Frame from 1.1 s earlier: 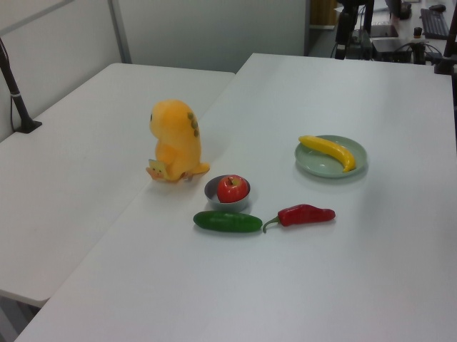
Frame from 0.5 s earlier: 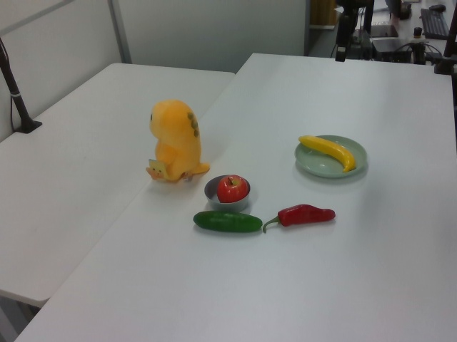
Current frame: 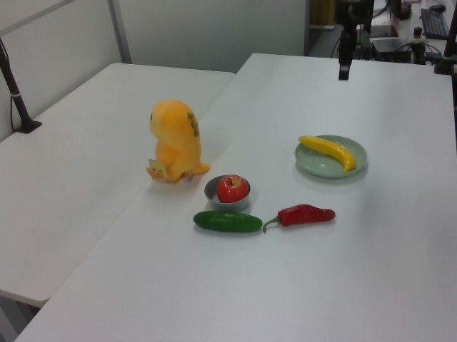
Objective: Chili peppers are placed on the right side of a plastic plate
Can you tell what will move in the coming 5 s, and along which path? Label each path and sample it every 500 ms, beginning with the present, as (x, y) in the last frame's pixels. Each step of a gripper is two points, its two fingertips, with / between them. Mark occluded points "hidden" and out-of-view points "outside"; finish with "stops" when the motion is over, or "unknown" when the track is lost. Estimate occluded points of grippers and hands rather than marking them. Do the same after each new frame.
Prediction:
red chili pepper: (303, 216) (303, 216) (303, 216) (303, 216) (303, 216) (301, 215) (296, 200) (292, 167) (301, 106) (320, 79) (332, 103)
gripper: (346, 66)/(343, 79) (337, 116)/(340, 133) (321, 155)/(324, 173) (314, 184)/(316, 203) (308, 200)/(308, 217) (308, 210)/(308, 217) (306, 208)/(307, 215) (299, 167)/(298, 173) (313, 100)/(312, 104) (331, 75)/(330, 80) (341, 102)/(339, 106)

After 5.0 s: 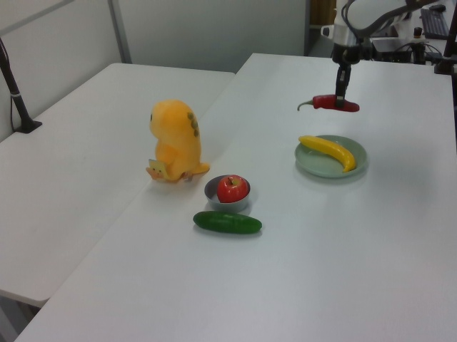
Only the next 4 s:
red chili pepper: (332, 103) (339, 129) stops
gripper: (341, 103)/(340, 107) (347, 128)/(346, 133) (350, 123)/(347, 133) (345, 93)/(336, 103) (359, 43)/(341, 48) (353, 34)/(335, 40) (348, 52)/(337, 63) (342, 48)/(335, 61) (342, 48)/(335, 61)

